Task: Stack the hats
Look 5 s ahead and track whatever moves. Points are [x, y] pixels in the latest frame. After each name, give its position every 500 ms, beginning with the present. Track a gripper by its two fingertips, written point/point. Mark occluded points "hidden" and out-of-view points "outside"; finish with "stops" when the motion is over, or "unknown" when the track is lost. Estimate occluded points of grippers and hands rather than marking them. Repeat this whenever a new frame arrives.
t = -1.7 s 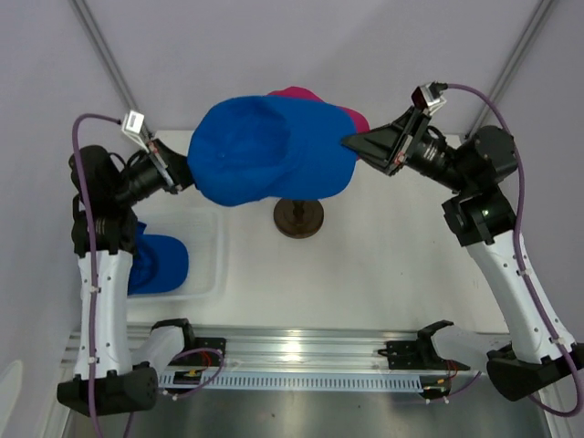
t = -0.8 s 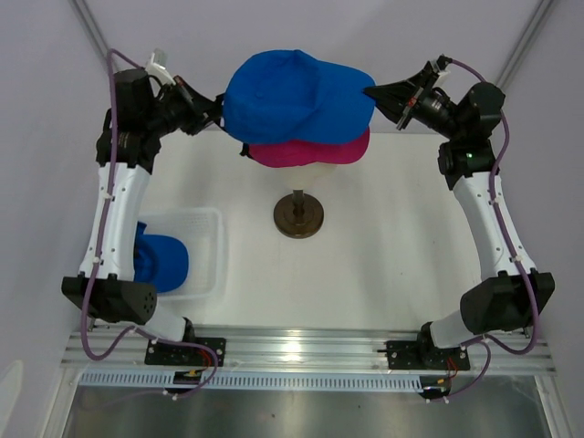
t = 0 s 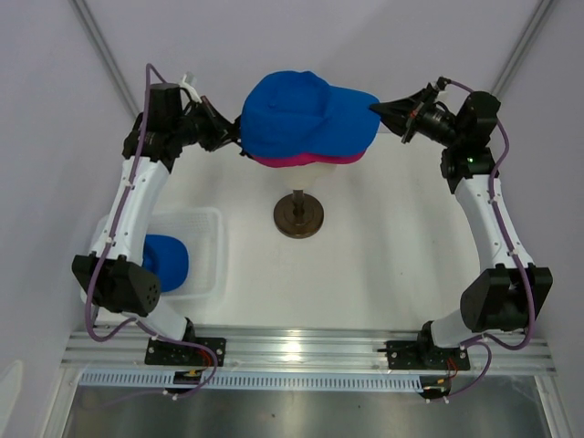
blue baseball cap: [306, 116] [306, 121] [306, 126] stops
robot's left gripper: [244, 133]/[244, 133] [246, 141]/[246, 141] [250, 143]/[250, 143] [250, 143]/[250, 143] [251, 145]/[251, 145] [250, 152]/[250, 152] [248, 157]/[248, 157] [238, 157]/[248, 153] [135, 141]/[164, 122] [128, 266]/[145, 235] [125, 256]/[141, 228]
robot's right gripper: [370, 107]/[370, 107] [367, 119]/[367, 119] [369, 122]/[368, 132] [369, 138]/[369, 138] [371, 136]/[371, 136] [370, 142]/[370, 142] [370, 132]/[370, 139] [371, 128]/[372, 143] [389, 143]/[401, 144] [345, 239]/[359, 227] [309, 229]/[326, 215]

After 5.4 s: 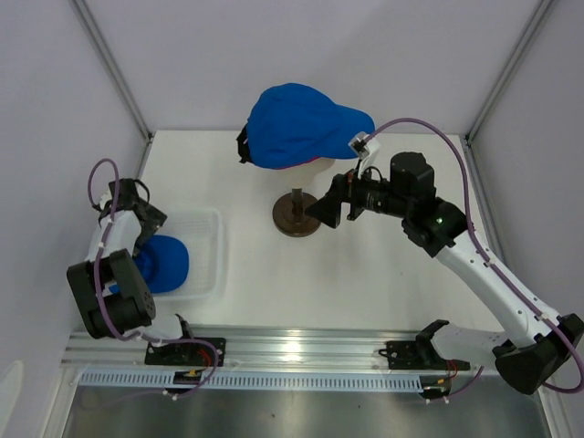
blue baseball cap: [143, 261] [138, 258] [157, 199] [165, 204] [167, 207] [168, 206] [181, 205] [206, 213] [280, 222] [283, 207] [275, 195]
robot's left gripper: [141, 249]/[158, 227] [149, 240]/[149, 240] [163, 200]/[163, 200] [160, 212]/[160, 212] [156, 211]/[156, 211] [164, 211]/[164, 211] [171, 215]/[171, 215] [116, 251]/[131, 248] [122, 207]/[152, 190] [201, 221]/[218, 212] [214, 222]/[221, 216]
robot's right gripper: [305, 210]/[325, 195] [304, 210]/[325, 198] [286, 227]/[301, 231] [264, 238]/[269, 250] [232, 228]/[235, 243] [207, 213]/[208, 231] [204, 216]/[204, 216] [229, 212]/[229, 212] [299, 220]/[299, 220] [314, 201]/[314, 201] [310, 189]/[310, 189]

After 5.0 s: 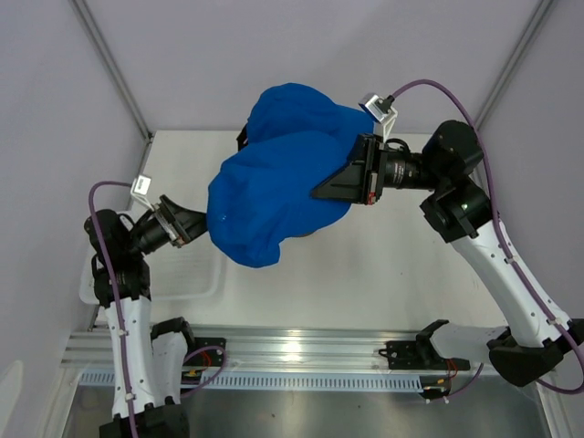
blue baseball cap: [276, 195] [264, 186] [254, 193] [248, 195] [258, 160] [286, 114] [299, 93] [301, 100] [301, 110] [308, 120] [309, 122]
robot's left gripper: [213, 221]/[220, 215] [220, 226]/[223, 224] [223, 222]/[223, 221] [231, 222]/[229, 221] [218, 192]/[218, 192] [216, 129]/[216, 129] [239, 111]/[239, 111] [242, 121]/[242, 121] [244, 130]/[244, 130] [249, 136]/[249, 136] [251, 140]/[251, 140]
robot's right gripper: [311, 190]/[311, 190] [302, 179]/[302, 179] [297, 184]/[297, 184] [285, 183]/[285, 183] [297, 163]/[297, 163] [337, 107]/[337, 107] [349, 82]/[349, 82] [348, 91]/[348, 91] [345, 101]/[345, 101] [349, 120]/[349, 120] [372, 113]/[373, 119]

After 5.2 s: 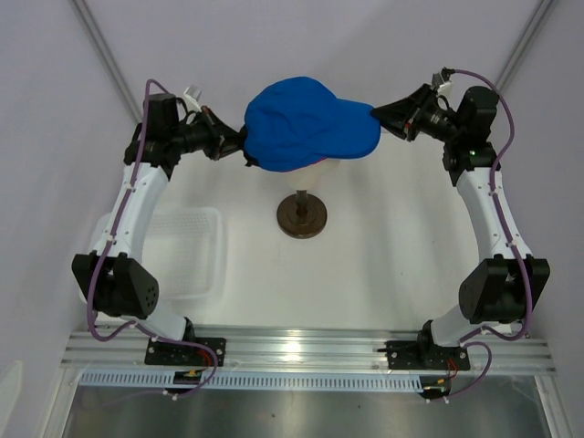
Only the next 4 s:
robot's left gripper: [251, 142]/[251, 142] [251, 145]/[251, 145] [246, 149]/[246, 149] [259, 149]/[259, 149] [252, 152]/[257, 149] [214, 138]/[240, 125] [159, 171]/[194, 168] [186, 234]/[216, 235] [186, 238]/[216, 240]
robot's right gripper: [372, 111]/[372, 115] [364, 116]/[364, 116] [370, 124]/[370, 124] [374, 125]/[374, 125] [374, 123]/[374, 123] [391, 103]/[401, 121] [416, 148]/[440, 156] [388, 227]/[412, 233] [376, 226]/[403, 231]

